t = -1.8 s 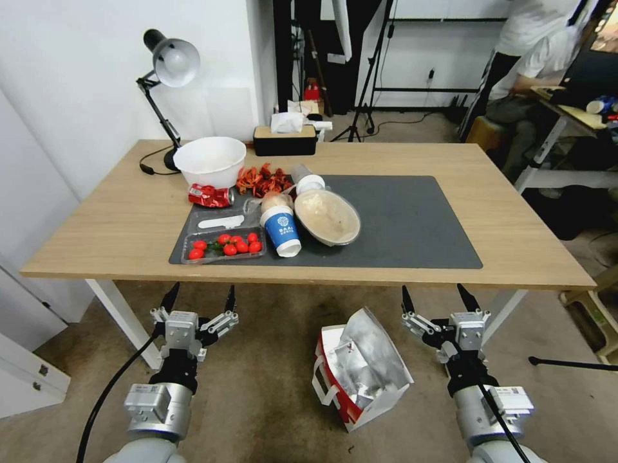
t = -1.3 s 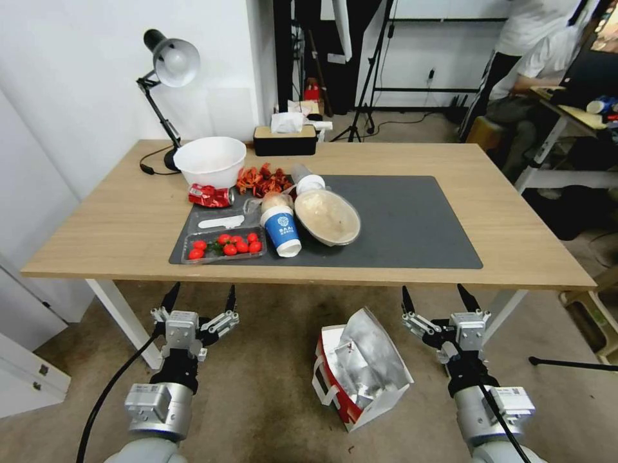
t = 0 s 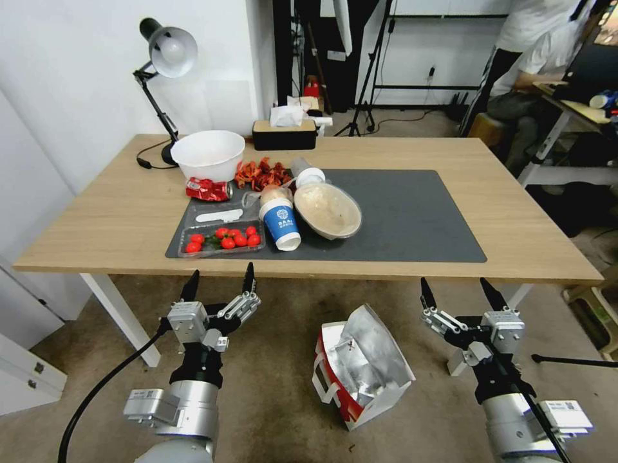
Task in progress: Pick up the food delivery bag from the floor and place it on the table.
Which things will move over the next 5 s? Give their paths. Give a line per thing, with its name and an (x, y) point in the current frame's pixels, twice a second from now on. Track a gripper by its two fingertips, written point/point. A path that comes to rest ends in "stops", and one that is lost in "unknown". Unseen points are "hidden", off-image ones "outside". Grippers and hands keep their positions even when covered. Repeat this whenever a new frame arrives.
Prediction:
red and white delivery bag: (362, 367) (363, 366) (364, 364) (365, 362) (366, 358) (367, 356) (368, 354) (369, 351) (370, 349) (372, 346) (373, 343)

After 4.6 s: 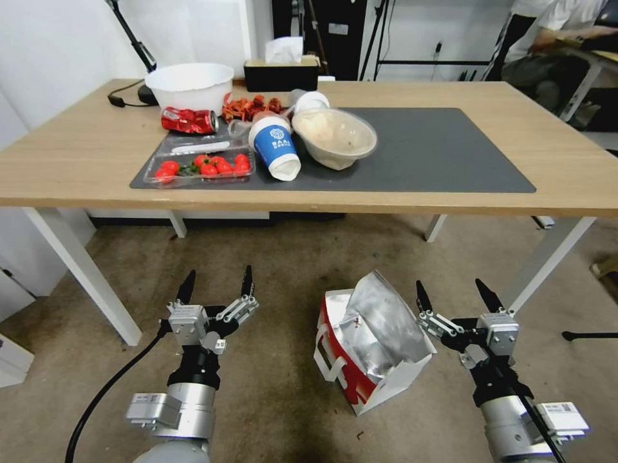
red and white delivery bag: (372, 345) (373, 342) (374, 339) (375, 336) (376, 333) (378, 330) (379, 326) stops
robot's left gripper: (197, 271)/(250, 266) (196, 271)/(249, 267) (197, 275)/(250, 270) (197, 275)/(249, 270) (197, 274)/(250, 270) (197, 275)/(250, 270) (197, 275)/(250, 270) (197, 275)/(250, 270) (201, 276)/(254, 273) (201, 280)/(254, 278) (196, 283)/(250, 279)
robot's right gripper: (476, 281)/(419, 282) (474, 281)/(418, 283) (472, 282)/(416, 284) (472, 284)/(417, 285) (475, 283)/(418, 285) (475, 283)/(419, 285) (475, 283)/(418, 285) (473, 285)/(417, 287) (469, 277)/(418, 282) (469, 268)/(430, 280) (455, 285)/(424, 300)

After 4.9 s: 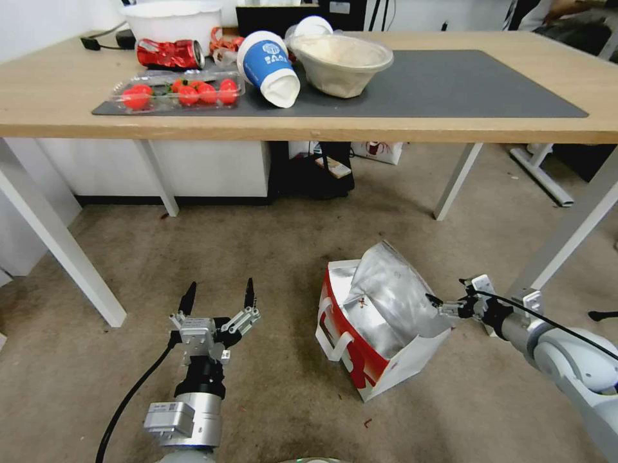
red and white delivery bag: (380, 323) (380, 323) (381, 323) (381, 323) (378, 323) (369, 335) (333, 336) (337, 345) (340, 355) (344, 365) (345, 364)
robot's left gripper: (197, 283)/(251, 279) (194, 285)/(248, 280) (191, 286)/(245, 280) (188, 285)/(242, 279) (188, 285)/(242, 280) (180, 280)/(234, 273) (170, 278)/(225, 269) (164, 276)/(219, 265) (161, 276)/(216, 264) (158, 274)/(214, 262) (156, 274)/(212, 262)
robot's right gripper: (459, 282)/(426, 296) (438, 295)/(410, 312) (429, 304)/(410, 315) (423, 308)/(419, 310) (419, 303)/(419, 303) (403, 278)/(403, 279) (382, 275)/(382, 275) (379, 275)/(379, 275) (376, 281)/(376, 281) stops

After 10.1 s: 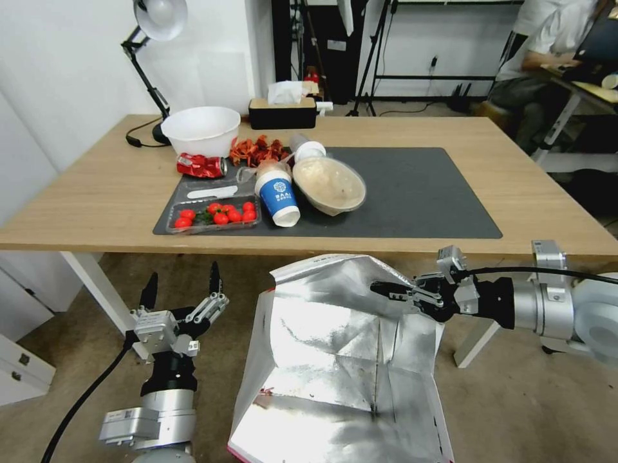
red and white delivery bag: (343, 368) (343, 369) (344, 369) (344, 369) (343, 369) (345, 367) (349, 343) (371, 264) (392, 186) (429, 140) (453, 146)
robot's right gripper: (374, 289)/(374, 289) (374, 289)/(374, 289) (374, 290)/(374, 290) (374, 290)/(374, 290) (373, 291)/(373, 291) (375, 286)/(375, 286) (378, 262)/(378, 262) (405, 190)/(405, 190) (456, 130)/(456, 130) (515, 124)/(515, 124) (523, 141)/(523, 140)

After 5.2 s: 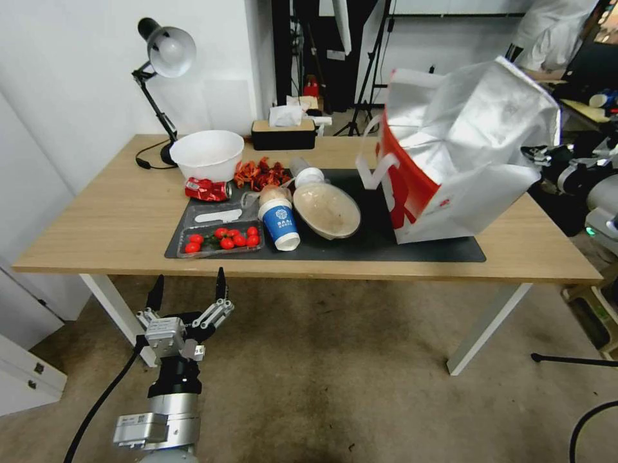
robot's left gripper: (165, 275)/(222, 268) (164, 277)/(222, 270) (166, 277)/(223, 270) (165, 277)/(223, 269) (160, 272)/(218, 264) (149, 268)/(210, 258) (139, 264)/(204, 254) (147, 264)/(211, 256) (157, 265)/(220, 258) (161, 269)/(222, 263) (160, 270)/(221, 263)
robot's right gripper: (525, 149)/(525, 149) (527, 152)/(526, 151) (535, 155)/(525, 134) (548, 161)/(525, 127) (552, 147)/(525, 115) (568, 108)/(521, 91) (552, 126)/(477, 140) (553, 214)/(474, 221) (549, 255)/(472, 252) (527, 265)/(457, 261) (516, 272)/(449, 267)

